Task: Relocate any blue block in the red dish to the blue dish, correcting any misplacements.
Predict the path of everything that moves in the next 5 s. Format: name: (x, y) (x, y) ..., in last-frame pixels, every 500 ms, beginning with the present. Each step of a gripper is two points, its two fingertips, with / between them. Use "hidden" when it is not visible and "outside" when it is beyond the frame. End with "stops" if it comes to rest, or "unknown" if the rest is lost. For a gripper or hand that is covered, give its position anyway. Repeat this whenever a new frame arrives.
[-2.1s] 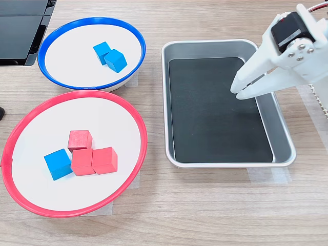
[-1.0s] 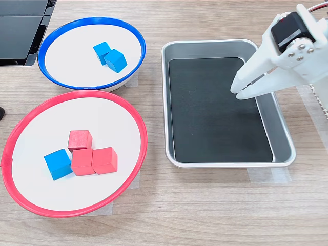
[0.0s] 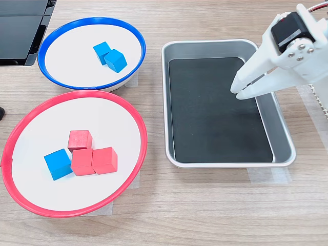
gripper: (227, 108)/(227, 108) (221, 103)/(221, 103) (182, 58)/(182, 58) (113, 68)/(116, 68) (102, 90)/(113, 94) (92, 113)/(120, 125) (90, 169)/(126, 179) (68, 182)/(107, 193) (66, 183)/(102, 195) (63, 195)/(99, 208) (53, 194)/(87, 208)

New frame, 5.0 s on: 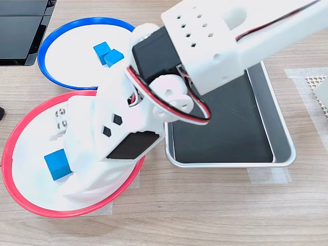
blue block: (58, 165) (59, 168) (60, 177) (60, 175) (47, 172) (65, 70) (79, 2) (93, 28) (88, 43) (87, 49) (87, 54)
gripper: (53, 194)/(87, 208) (53, 195)/(75, 204) (54, 193)/(55, 194) (53, 194)/(54, 194) (36, 195)/(37, 195) (48, 100)/(50, 101) (65, 24)/(66, 25) (82, 49)/(83, 49) (77, 64)/(78, 64) (85, 74)/(93, 74) (72, 53)/(76, 54)

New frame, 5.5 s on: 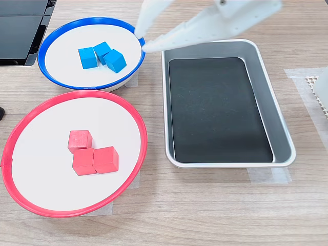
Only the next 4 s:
gripper: (123, 60)/(124, 60) (192, 88)/(192, 88) (208, 102)/(208, 102) (210, 107)/(210, 107) (212, 112)/(212, 112) stops

